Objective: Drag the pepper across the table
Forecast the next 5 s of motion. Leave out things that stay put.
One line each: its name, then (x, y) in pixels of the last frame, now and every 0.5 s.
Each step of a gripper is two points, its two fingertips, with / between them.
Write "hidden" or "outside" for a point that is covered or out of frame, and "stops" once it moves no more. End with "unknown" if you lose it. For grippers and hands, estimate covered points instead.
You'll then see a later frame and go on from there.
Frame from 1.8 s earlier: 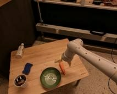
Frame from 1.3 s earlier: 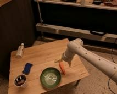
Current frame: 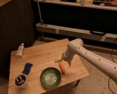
robot's right gripper: (68, 65)/(55, 62) (68, 65)/(55, 62) (68, 65)/(55, 62) (68, 61)/(54, 60) (67, 60)/(54, 59) (65, 61)/(53, 61) (66, 61)/(54, 61) (66, 63)/(55, 63) (65, 64)/(57, 65) (65, 65)/(57, 66) (64, 65)/(58, 65)

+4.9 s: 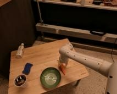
orange pepper: (63, 68) (62, 68) (60, 66) (57, 65) (55, 63) (51, 62) (48, 62) (45, 62) (43, 62) (41, 62) (40, 62)
robot's right gripper: (65, 64)/(57, 65) (63, 64)/(58, 65) (61, 63)/(57, 64) (58, 61)/(54, 62) (55, 60)/(50, 61) (52, 59)/(47, 60) (48, 59)/(44, 59) (45, 58)/(41, 60) (43, 58)/(39, 60) (41, 58)/(37, 60) (40, 58)/(35, 60)

